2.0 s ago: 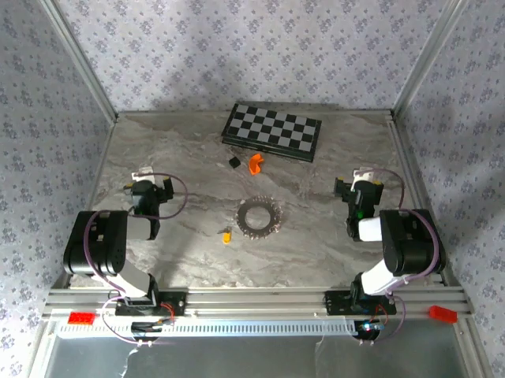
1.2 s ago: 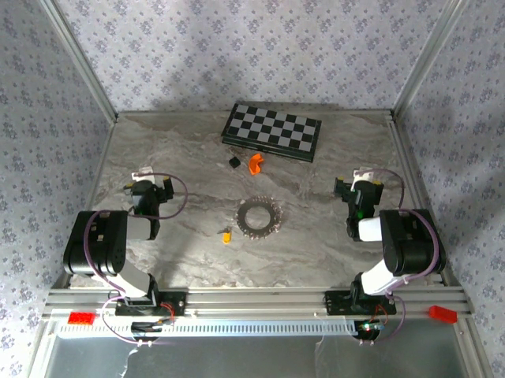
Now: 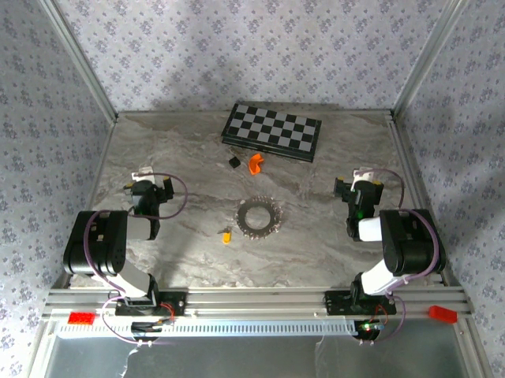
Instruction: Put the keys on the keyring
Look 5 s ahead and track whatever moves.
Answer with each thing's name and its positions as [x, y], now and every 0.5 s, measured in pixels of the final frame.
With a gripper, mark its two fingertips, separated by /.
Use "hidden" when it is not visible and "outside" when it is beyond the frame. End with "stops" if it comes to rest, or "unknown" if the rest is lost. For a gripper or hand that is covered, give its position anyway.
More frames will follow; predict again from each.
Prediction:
robot's left gripper: [135, 185]/[162, 179] [135, 185]/[162, 179] [135, 185]/[162, 179] [135, 185]/[162, 179] [135, 185]/[162, 179] [135, 185]/[162, 179] [135, 185]/[162, 179] [135, 185]/[162, 179] [134, 180]/[162, 175] [150, 187]/[176, 178] [197, 207]/[221, 207]
robot's right gripper: [344, 179]/[372, 182] [344, 179]/[372, 182] [344, 179]/[372, 182] [344, 179]/[372, 182] [344, 179]/[372, 182] [344, 179]/[372, 182] [344, 179]/[372, 182] [344, 179]/[371, 183] [341, 172]/[370, 175] [332, 167]/[361, 174] [294, 199]/[321, 198]

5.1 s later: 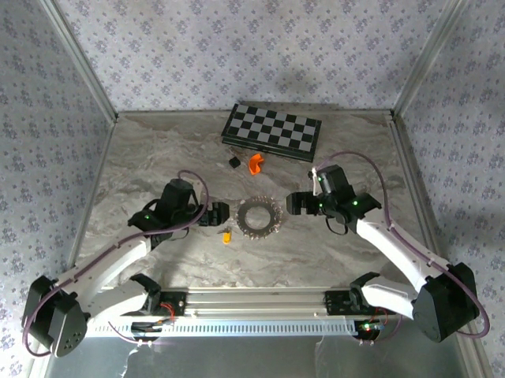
metal disc with keyrings: [258, 217] [258, 217] [258, 217] [258, 217] [258, 217] [258, 217] [259, 217] [255, 216] [261, 222] [268, 227] [262, 239]
robot's left gripper: [204, 208]/[226, 209] [226, 215]/[237, 216] [230, 218]/[236, 218] [231, 220]/[236, 221] [232, 220]/[236, 221] [234, 220]/[236, 220] [236, 219]/[236, 219] [247, 206]/[247, 206] [255, 203]/[255, 203] [262, 210]/[262, 211] [269, 220]/[269, 220]
robot's right gripper: [291, 203]/[317, 201] [286, 218]/[311, 215] [284, 216]/[308, 213] [283, 216]/[307, 213] [285, 215]/[309, 211] [288, 213]/[312, 210] [291, 211]/[316, 208] [293, 208]/[316, 203] [298, 201]/[310, 193] [311, 195]/[318, 184] [301, 208]/[305, 196]

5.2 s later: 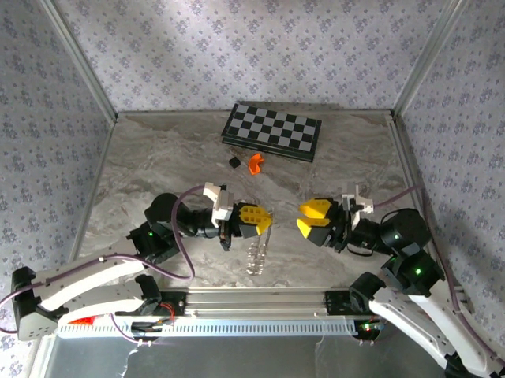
metal disc with keyrings: [260, 243] [264, 238] [268, 233] [266, 239] [263, 247] [260, 242] [262, 234] [263, 237] [264, 238] [266, 238] [269, 248]
robot's left gripper: [271, 217]/[271, 217] [269, 213]/[269, 213] [272, 215]/[272, 215] [272, 213]/[272, 213] [260, 217]/[260, 217] [260, 220]/[260, 220] [262, 222]/[262, 222] [262, 221]/[262, 222] [263, 221]/[263, 221] [251, 209]/[254, 223] [256, 219]/[258, 232]
robot's right gripper: [296, 219]/[298, 208] [285, 234]/[286, 224] [279, 232]/[279, 222] [279, 227]/[281, 214] [278, 229]/[281, 216] [270, 230]/[271, 218] [270, 230]/[271, 217] [266, 229]/[268, 218] [266, 225]/[266, 225] [273, 222]/[273, 222] [272, 230]/[272, 230]

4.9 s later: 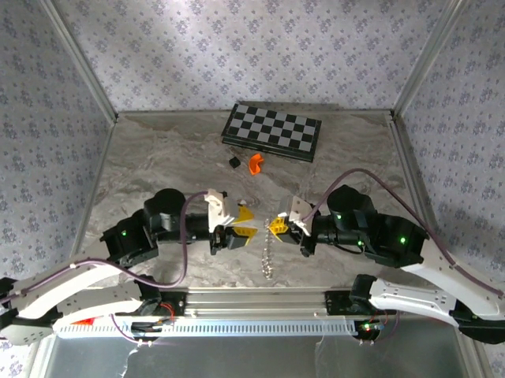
metal disc with keyrings: [267, 248] [273, 246] [267, 244] [270, 246] [270, 249] [270, 254] [270, 256] [267, 253] [272, 250] [272, 258] [267, 246]
robot's left gripper: [253, 217]/[256, 230] [262, 223]/[264, 234] [266, 229]/[267, 235] [268, 233]/[268, 234] [270, 233]/[270, 234] [269, 234]/[269, 234] [271, 234]/[271, 234] [272, 235]/[272, 235] [272, 235]/[272, 235] [272, 234]/[272, 234] [263, 229]/[263, 238]
robot's right gripper: [271, 228]/[271, 228] [273, 232]/[273, 231] [273, 235]/[273, 235] [273, 234]/[273, 234] [273, 235]/[273, 234] [271, 237]/[272, 232] [286, 243]/[290, 224] [279, 247]/[280, 233] [273, 243]/[274, 235] [273, 238]/[273, 237] [272, 232]/[272, 231]

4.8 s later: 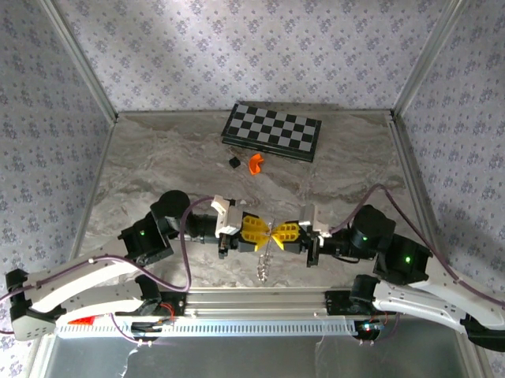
metal disc with keyrings: [267, 253] [267, 237] [268, 251] [268, 245] [269, 246] [269, 250] [269, 253] [255, 255] [238, 249] [230, 246] [224, 250]
robot's left gripper: [269, 230]/[269, 237] [259, 230]/[260, 240] [264, 230]/[265, 240] [267, 233]/[267, 235] [269, 233]/[269, 234] [270, 234]/[270, 235] [271, 235]/[271, 235] [257, 238]/[257, 238] [234, 239]/[234, 239] [220, 235]/[220, 235] [218, 237]/[218, 237]
robot's right gripper: [271, 234]/[271, 234] [272, 233]/[272, 232] [271, 237]/[271, 236] [271, 237]/[271, 237] [272, 237]/[272, 236] [273, 237]/[273, 237] [272, 241]/[275, 227] [275, 235]/[292, 200] [268, 203]/[292, 186] [251, 211]/[269, 201] [235, 217]/[248, 211]

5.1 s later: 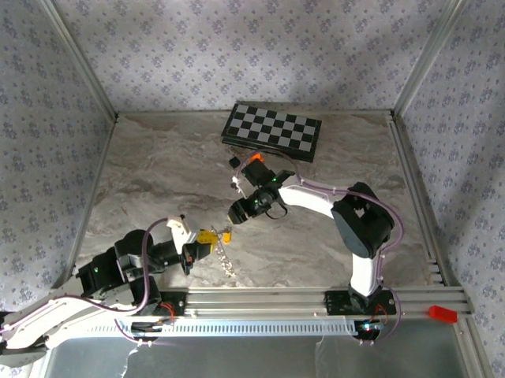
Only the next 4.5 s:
metal disc with keyrings: [223, 251] [217, 250] [219, 250] [221, 250] [215, 251] stops
key with yellow tag: [226, 235] [226, 235] [226, 235] [226, 235] [226, 235] [226, 235] [226, 235] [226, 235] [227, 236] [251, 239]
robot's right gripper: [233, 220]/[245, 214] [227, 228]/[238, 223] [225, 229]/[232, 225] [224, 229]/[229, 226] [220, 230]/[227, 225] [222, 231]/[228, 225] [224, 229]/[229, 225] [225, 229]/[229, 225] [227, 230]/[229, 228] [249, 230]/[249, 230]

